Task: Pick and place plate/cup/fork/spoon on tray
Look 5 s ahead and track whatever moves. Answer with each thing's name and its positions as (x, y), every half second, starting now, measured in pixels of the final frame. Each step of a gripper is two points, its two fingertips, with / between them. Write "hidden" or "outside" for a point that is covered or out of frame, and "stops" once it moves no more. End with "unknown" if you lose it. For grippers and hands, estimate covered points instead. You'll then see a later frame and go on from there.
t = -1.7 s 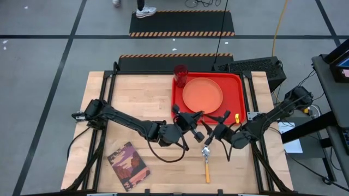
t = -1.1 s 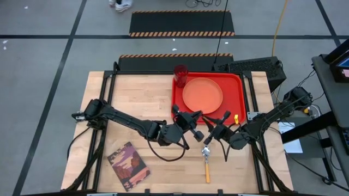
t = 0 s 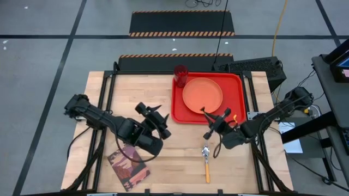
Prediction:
fork with orange handle: (204, 112) (214, 103) (223, 98) (228, 100) (227, 103) (226, 104) (226, 104) (226, 103) (226, 103) (225, 102) (224, 100)
robot's left gripper: (162, 105)/(170, 113) (157, 112)/(164, 120) (158, 115)/(165, 123) (158, 114)/(165, 122) (158, 114)/(165, 122) (160, 115)/(167, 122) (162, 114)/(169, 122) (162, 106)/(169, 113) (162, 101)/(169, 108) stops
robot's right gripper: (204, 112)/(204, 112) (214, 102)/(215, 101) (222, 99)/(222, 99) (226, 101)/(227, 101) (224, 105)/(224, 105) (224, 103)/(227, 103) (217, 105)/(220, 105) (223, 113)/(224, 112) (226, 111)/(226, 111) (224, 111)/(224, 111) (224, 108)/(224, 108)

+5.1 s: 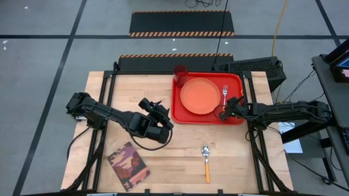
robot's left gripper: (162, 101)/(169, 108) (162, 101)/(169, 108) (162, 101)/(169, 108) (162, 102)/(169, 109) (165, 108)/(171, 117) (165, 122)/(171, 131) (164, 141)/(168, 152) (160, 151)/(164, 162) (161, 147)/(166, 158) (164, 141)/(168, 152) (166, 136)/(171, 147)
robot's right gripper: (224, 107)/(224, 107) (221, 112)/(222, 112) (224, 112)/(224, 112) (222, 111)/(222, 111) (216, 118)/(216, 118) (205, 144)/(205, 144) (205, 166)/(205, 166) (204, 167)/(206, 166) (204, 162)/(208, 160) (206, 162)/(209, 160) (208, 160)/(209, 160)

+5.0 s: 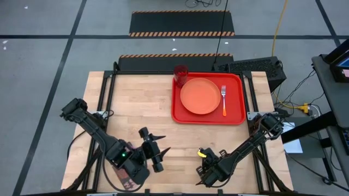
spoon with orange handle: (205, 164) (205, 162) (212, 145) (220, 128) (227, 113) (233, 105) (234, 103) (234, 101) stops
robot's left gripper: (166, 136)/(171, 147) (167, 135)/(172, 146) (167, 135)/(171, 146) (167, 135)/(171, 146) (167, 135)/(171, 146) (168, 134)/(172, 144) (169, 129)/(174, 139) stops
robot's right gripper: (208, 160)/(209, 160) (208, 158)/(209, 158) (214, 148)/(214, 147) (220, 128)/(221, 127) (229, 108)/(230, 107) (232, 103)/(233, 103) (231, 98)/(232, 98) (233, 98)/(234, 97) (231, 98)/(232, 98) (231, 96)/(234, 96) (217, 100)/(220, 99)

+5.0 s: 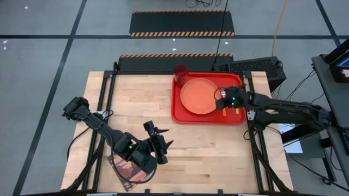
robot's left gripper: (170, 130)/(174, 140) (168, 124)/(173, 134) (170, 114)/(175, 123) (166, 105)/(171, 114) (160, 105)/(164, 113) (151, 108)/(155, 116) (148, 115)/(149, 120) (143, 119)/(143, 119) stops
robot's right gripper: (217, 100)/(220, 99) (203, 113)/(204, 108) (209, 132)/(208, 128) (212, 130)/(212, 129) (214, 130)/(214, 130) (216, 129)/(216, 129) (216, 125)/(216, 125) (217, 125)/(217, 125) (220, 124)/(220, 124) (219, 120)/(219, 120) (218, 119)/(218, 119)

